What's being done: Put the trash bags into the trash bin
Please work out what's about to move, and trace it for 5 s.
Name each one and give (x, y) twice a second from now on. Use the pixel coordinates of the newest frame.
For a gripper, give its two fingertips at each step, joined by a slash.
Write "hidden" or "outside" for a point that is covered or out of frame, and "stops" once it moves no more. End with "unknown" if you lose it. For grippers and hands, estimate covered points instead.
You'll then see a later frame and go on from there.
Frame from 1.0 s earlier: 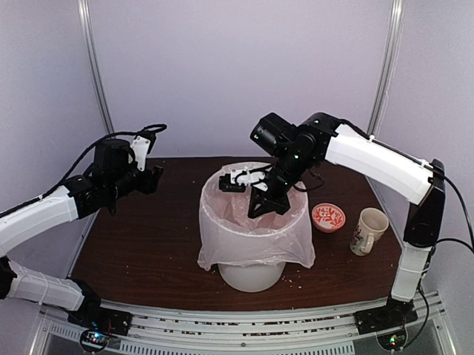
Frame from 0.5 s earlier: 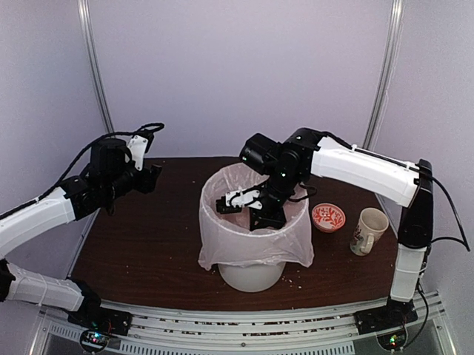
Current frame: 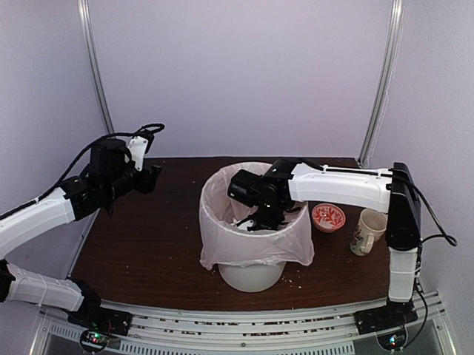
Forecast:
pink plastic trash bag: (256, 217) (255, 217) (253, 215) (253, 215) (252, 215) (250, 214) (249, 207) (249, 212) stops
robot's left gripper: (142, 161)/(160, 169) (142, 161)/(160, 169) (142, 161)/(161, 169) (142, 160)/(161, 168) (142, 159)/(161, 168) (142, 158)/(160, 167) (142, 159)/(160, 167) (142, 158)/(161, 167) (156, 145)/(171, 153) (188, 163)/(200, 172) (196, 175)/(209, 184)
robot's right gripper: (255, 255)/(255, 255) (255, 262)/(255, 262) (259, 273)/(259, 272) (260, 276)/(260, 276) (259, 275)/(259, 275) (254, 263)/(254, 263) (250, 248)/(250, 248) (251, 258)/(251, 258) (260, 267)/(260, 267) (260, 266)/(260, 266) (259, 262)/(259, 262)

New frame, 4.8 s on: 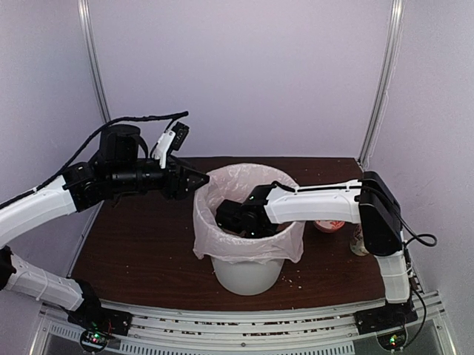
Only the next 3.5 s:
robot's left gripper: (196, 170)/(209, 180) (195, 174)/(207, 183) (194, 173)/(207, 182) (190, 169)/(203, 178) (180, 158)/(195, 168) (136, 125)/(167, 138) (118, 138)/(145, 144) (122, 139)/(148, 144)
robot's right gripper: (260, 265)/(260, 265) (257, 254)/(257, 254) (240, 240)/(240, 240) (231, 228)/(231, 227) (227, 194)/(227, 193) (311, 129)/(330, 116) (344, 132)/(369, 135) (353, 122)/(380, 128)

